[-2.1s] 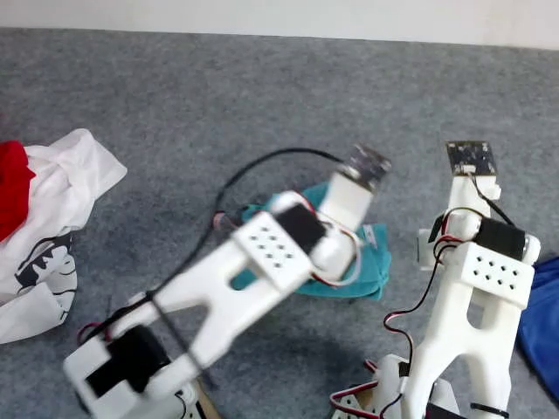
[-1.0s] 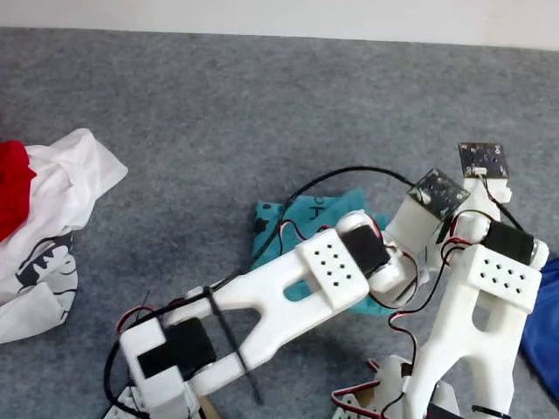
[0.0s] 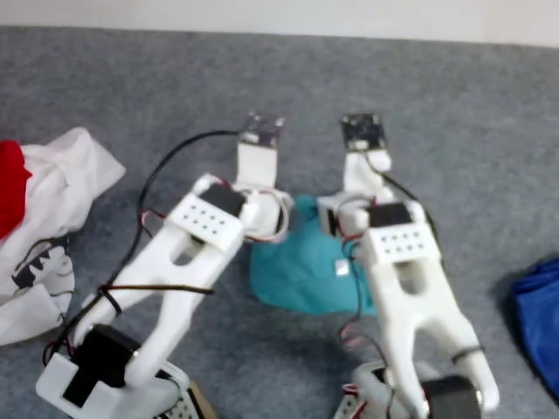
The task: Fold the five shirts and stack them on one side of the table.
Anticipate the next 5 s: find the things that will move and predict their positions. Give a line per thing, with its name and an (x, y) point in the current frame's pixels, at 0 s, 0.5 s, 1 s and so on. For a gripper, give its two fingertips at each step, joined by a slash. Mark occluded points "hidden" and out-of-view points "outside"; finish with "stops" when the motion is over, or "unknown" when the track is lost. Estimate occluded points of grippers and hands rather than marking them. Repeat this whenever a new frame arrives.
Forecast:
teal shirt: (319, 255) (321, 254) (324, 254) (325, 254) (324, 255) (323, 256) (322, 256) (329, 249) (379, 227) (476, 228) (551, 283)
left gripper: (266, 218)/(290, 218) (263, 216)/(292, 213) (259, 214)/(294, 207) (257, 213)/(295, 204) (257, 213)/(295, 204) (257, 213)/(295, 204) (257, 213)/(295, 204) (250, 209)/(284, 199) (239, 202)/(271, 189) (239, 201)/(275, 186) (239, 201)/(275, 186)
right gripper: (351, 227)/(334, 229) (371, 224)/(352, 224) (390, 220)/(370, 219) (399, 222)/(377, 220) (393, 232)/(369, 230) (384, 255)/(358, 255) (376, 263)/(357, 264) (378, 253)/(370, 253) (427, 228)/(420, 226) (482, 204)/(476, 201) outside

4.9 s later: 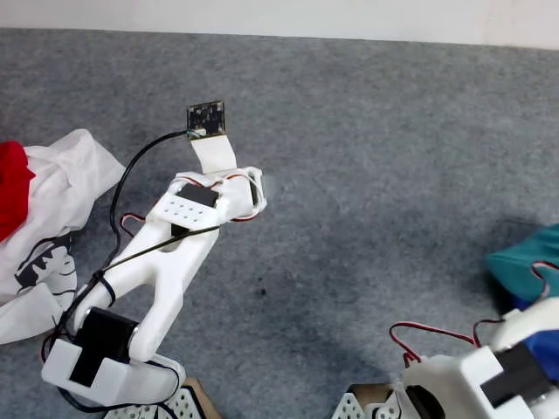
teal shirt: (550, 275) (556, 316) (556, 327) (556, 338) (555, 348) (553, 352) (551, 356) (550, 358) stops
left gripper: (239, 201)/(275, 186) (239, 201)/(275, 186) (239, 201)/(275, 186) (239, 201)/(275, 186) (238, 200)/(274, 185) (232, 199)/(267, 183) (226, 197)/(260, 181) (173, 204)/(205, 186) (49, 224)/(77, 202) outside (0, 255)/(0, 225)
right gripper: outside outside outside outside outside outside outside outside (362, 244)/(349, 246) (345, 246)/(333, 249) (343, 254)/(331, 256)

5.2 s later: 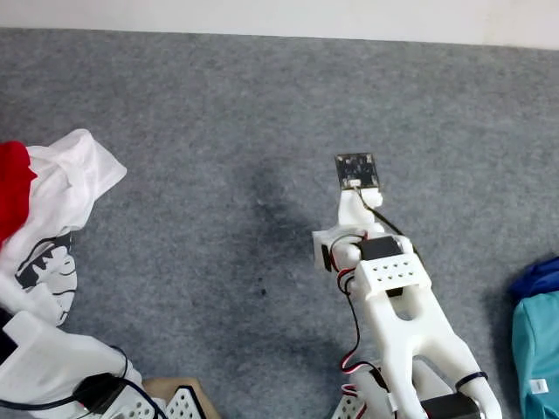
red shirt: (7, 194) (7, 201) (7, 206) (12, 223) (73, 201) (175, 192) (218, 199) (224, 206) stops
left gripper: (0, 255)/(0, 225) (0, 246)/(6, 225) (3, 229)/(7, 219) (30, 194)/(35, 189) (160, 170)/(166, 168) (295, 188)/(304, 189) (332, 189)/(386, 180) (225, 170)/(327, 144) (120, 199)/(192, 177) (95, 217)/(130, 205) (65, 193)/(89, 181)
right gripper: (342, 257)/(330, 259) (344, 256)/(332, 258) (348, 255)/(336, 257) (349, 255)/(337, 257) (366, 249)/(354, 247) (377, 244)/(365, 241) (377, 244)/(365, 241) (383, 242)/(369, 237) (372, 240)/(352, 236) (364, 245)/(345, 243) (365, 245)/(347, 243)

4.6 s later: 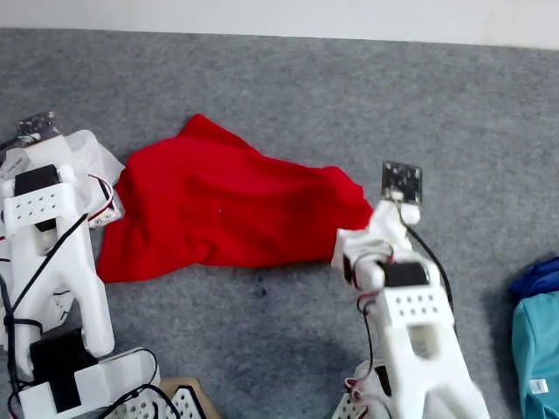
red shirt: (225, 208) (225, 208) (225, 208) (226, 208) (227, 208) (228, 208) (228, 209) (222, 212) (216, 215) (211, 217) (210, 218)
left gripper: (94, 218)/(124, 208) (60, 190)/(83, 177) (84, 189)/(106, 175) (111, 189)/(130, 175) (128, 185)/(141, 176) (134, 186)/(143, 179) (137, 188)/(143, 184) (118, 201)/(124, 196) (99, 213)/(105, 208) (82, 224)/(88, 219) (71, 231)/(77, 225)
right gripper: (363, 246)/(344, 244) (365, 245)/(347, 243) (365, 243)/(351, 241) (364, 242)/(352, 240) (361, 242)/(351, 240) (361, 242)/(351, 240) (361, 242)/(351, 240) (361, 242)/(351, 240) (361, 242)/(351, 240) (360, 240)/(350, 238) (353, 223)/(341, 222)

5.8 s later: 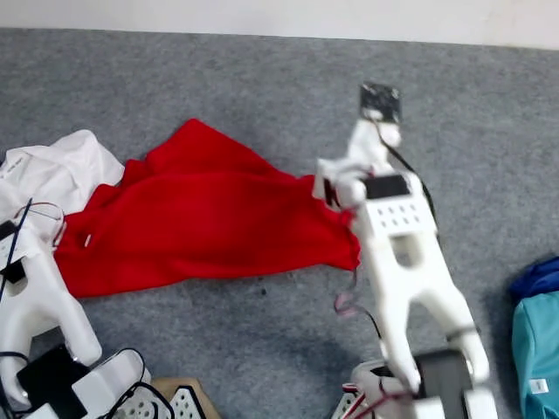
red shirt: (209, 218) (210, 219) (211, 220) (211, 220) (211, 220) (211, 220) (211, 220) (211, 220) (211, 220) (212, 219) (223, 212)
left gripper: (54, 241)/(59, 236) (56, 241)/(62, 236) (57, 241)/(62, 236) (57, 241)/(62, 236) (57, 241)/(62, 236) (58, 240)/(63, 235) (59, 238)/(65, 233) (59, 238)/(65, 233) (60, 238)/(65, 233) (62, 238)/(67, 232) (69, 226)/(74, 221)
right gripper: (341, 196)/(325, 196) (327, 203)/(312, 205) (328, 220)/(313, 225) (318, 218)/(300, 222) (275, 175)/(257, 179) (249, 161)/(231, 166) (240, 159)/(223, 165) (252, 161)/(236, 167) (258, 168)/(246, 172) (261, 173)/(254, 176) (287, 155)/(280, 157)

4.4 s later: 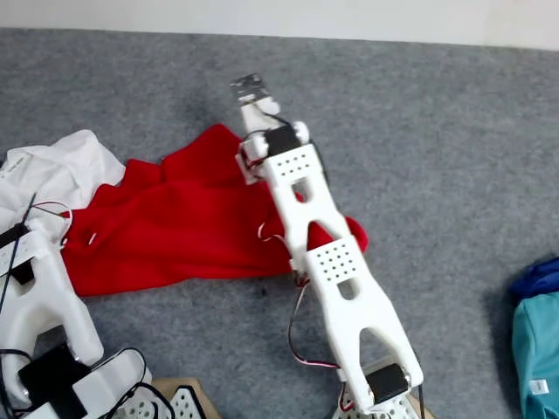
red shirt: (211, 219) (217, 217) (247, 190) (240, 202) (232, 213) (234, 239) (238, 239) stops
left gripper: (61, 238)/(66, 233) (66, 235)/(72, 230) (80, 190)/(86, 185) (71, 186)/(76, 180) (61, 181)/(67, 175) (65, 190)/(84, 176) (68, 208)/(87, 194) (103, 254)/(125, 244) (112, 261)/(128, 253) (120, 254)/(126, 249) (133, 257)/(139, 251)
right gripper: (259, 175)/(252, 178) (271, 168)/(264, 170) (351, 107)/(344, 107) (364, 148)/(356, 149) (377, 190)/(369, 192) (377, 244)/(369, 247) (386, 233)/(377, 235) (385, 230)/(376, 232) (381, 227)/(372, 229) (377, 228)/(368, 230) (372, 229)/(363, 231)

